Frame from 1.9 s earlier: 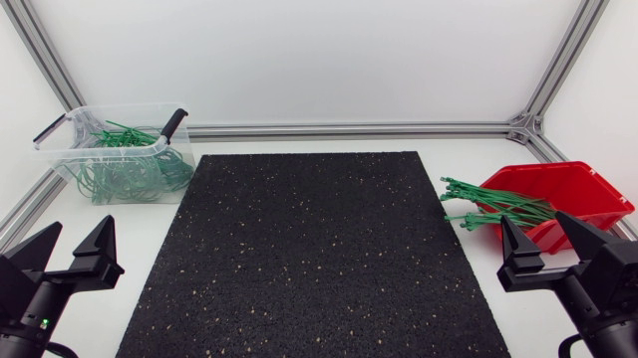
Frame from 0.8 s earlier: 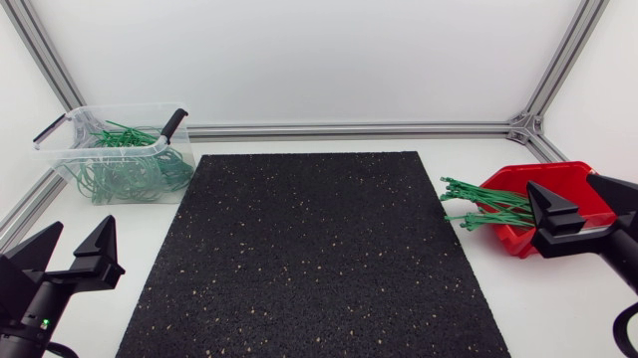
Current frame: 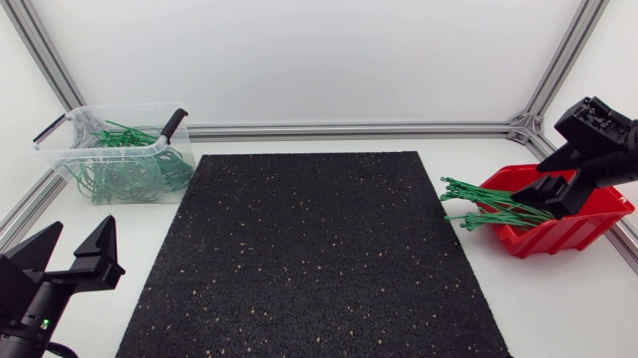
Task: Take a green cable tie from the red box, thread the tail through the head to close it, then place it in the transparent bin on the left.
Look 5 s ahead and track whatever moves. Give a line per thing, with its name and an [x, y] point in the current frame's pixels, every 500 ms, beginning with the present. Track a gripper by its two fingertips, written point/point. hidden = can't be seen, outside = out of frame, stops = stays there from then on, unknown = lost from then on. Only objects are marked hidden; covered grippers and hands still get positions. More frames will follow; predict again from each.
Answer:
green cable tie: [509, 218] [509, 218] [509, 218] [509, 218] [509, 218] [509, 219] [509, 221] [509, 222] [513, 223] [534, 233] [547, 228]
robot's right gripper: [507, 200]/[535, 170] [501, 235]/[512, 204] [491, 253]/[497, 222] [487, 251]/[493, 224] [492, 240]/[495, 223] [490, 236]/[494, 220] [489, 241]/[491, 229] [493, 235]/[495, 227] [488, 239]/[488, 237] [502, 228]/[502, 228] [503, 200]/[503, 200]

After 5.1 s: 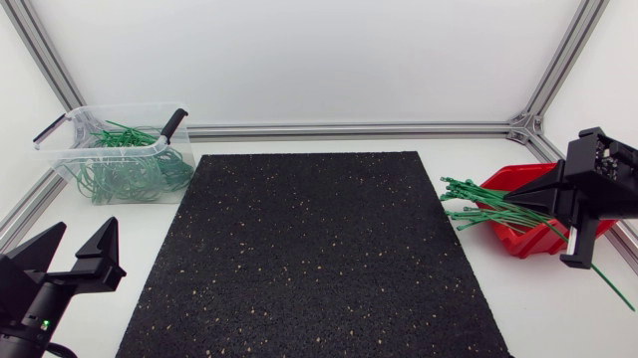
green cable tie: [549, 226] [497, 248] [438, 257] [392, 272] [366, 268] [354, 259] [354, 252] [354, 250] [353, 250] [352, 251] [344, 254]
robot's left gripper: [66, 224]/[121, 219] [76, 223]/[129, 220] [110, 212]/[155, 213] [157, 199]/[190, 204] [223, 182]/[241, 184] [271, 167]/[279, 159] [301, 159]/[313, 141] [312, 155]/[319, 145] [314, 151]/[318, 146] [313, 147]/[316, 143] [310, 142]/[311, 142]
robot's right gripper: [500, 200]/[500, 200] [442, 212]/[442, 212] [384, 214]/[384, 214] [346, 217]/[346, 217] [328, 207]/[328, 207] [313, 183]/[313, 183] [316, 171]/[316, 171] [318, 166]/[318, 166] [318, 166]/[318, 166] [315, 169]/[315, 169] [312, 176]/[312, 176]

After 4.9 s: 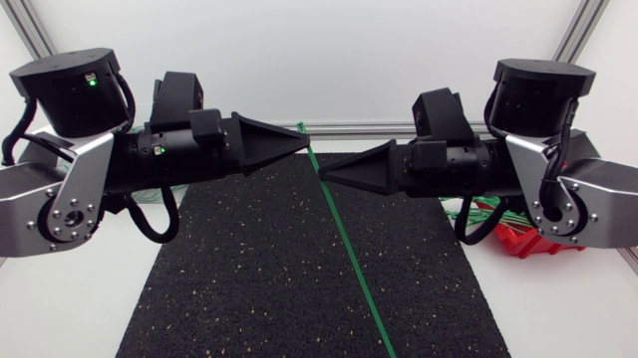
green cable tie: [351, 253] [315, 259] [295, 247] [274, 254] [268, 245] [263, 250] [261, 254] [259, 255] [261, 251] [264, 245] [273, 251]
robot's left gripper: [310, 143]/[311, 142] [311, 143]/[311, 143] [289, 133]/[289, 133] [272, 146]/[273, 146] [277, 147]/[277, 147] [276, 148]/[276, 148] [277, 155]/[277, 155] [276, 156]/[276, 155] [275, 153]/[275, 153] [275, 151]/[275, 151] [272, 147]/[272, 147]
robot's right gripper: [315, 173]/[315, 173] [303, 183]/[303, 183] [303, 206]/[310, 202] [324, 210]/[345, 179] [323, 206]/[341, 164] [323, 188]/[326, 136] [289, 231]/[271, 191] [269, 298]/[240, 273] [250, 327]/[239, 321] [246, 326]/[245, 326] [244, 293]/[244, 293]

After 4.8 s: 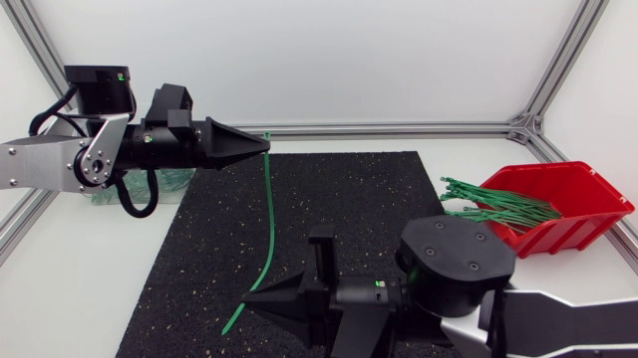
green cable tie: [265, 242] [286, 266] [306, 290] [309, 300] [314, 261] [309, 253] [305, 246] [302, 242] [303, 242] [303, 242] [306, 248]
robot's left gripper: [271, 148]/[271, 147] [291, 160]/[291, 160] [298, 176]/[298, 176] [291, 188]/[291, 188] [291, 185]/[291, 185] [287, 189]/[288, 189] [281, 178]/[281, 178] [289, 178]/[289, 178] [284, 173]/[284, 173] [282, 173]/[282, 174] [288, 186]/[288, 186]
robot's right gripper: [240, 301]/[240, 301] [257, 305]/[257, 305] outside outside [310, 233]/[310, 233] [282, 189]/[282, 189] [276, 200]/[276, 200] stops

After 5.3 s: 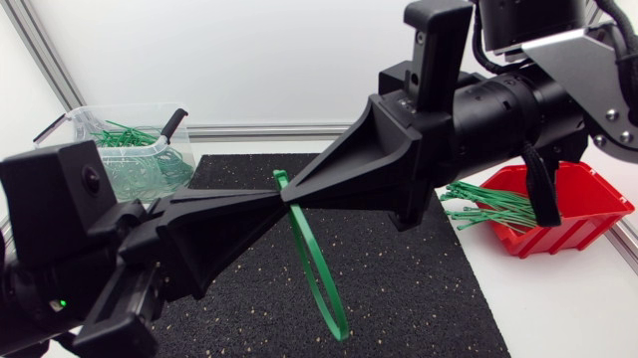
green cable tie: [311, 257] [307, 262] [303, 268] [302, 273] [305, 277] [310, 281] [317, 286] [260, 210] [136, 75] [102, 93] [116, 138]
robot's left gripper: [296, 201]/[297, 201] [296, 214]/[297, 215] [280, 212]/[281, 213] [297, 243]/[298, 244] [302, 245]/[302, 246] [303, 244]/[304, 245] [323, 264]/[324, 265] [245, 179]/[246, 179] [113, 61]/[113, 61] [77, 82]/[81, 81] [55, 112]/[103, 103]
robot's right gripper: [277, 199]/[277, 199] [271, 196]/[276, 208] [277, 139]/[298, 202] [267, 172]/[283, 207] [270, 202]/[282, 220] [278, 212]/[280, 215] [280, 221]/[280, 221] [282, 219]/[312, 219] [304, 203]/[345, 191] [313, 199]/[356, 184] [357, 184]/[401, 168]

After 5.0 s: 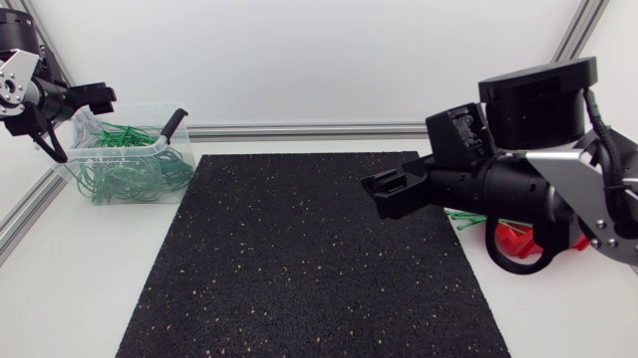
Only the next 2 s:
robot's left gripper: [55, 112]/[103, 103] [54, 136]/[107, 128] [48, 170]/[103, 163] [46, 200]/[105, 195] [63, 216]/[121, 215]
robot's right gripper: [357, 184]/[401, 168] [432, 181]/[481, 171] [479, 188]/[536, 181] [492, 205]/[550, 200] [497, 217]/[554, 215]

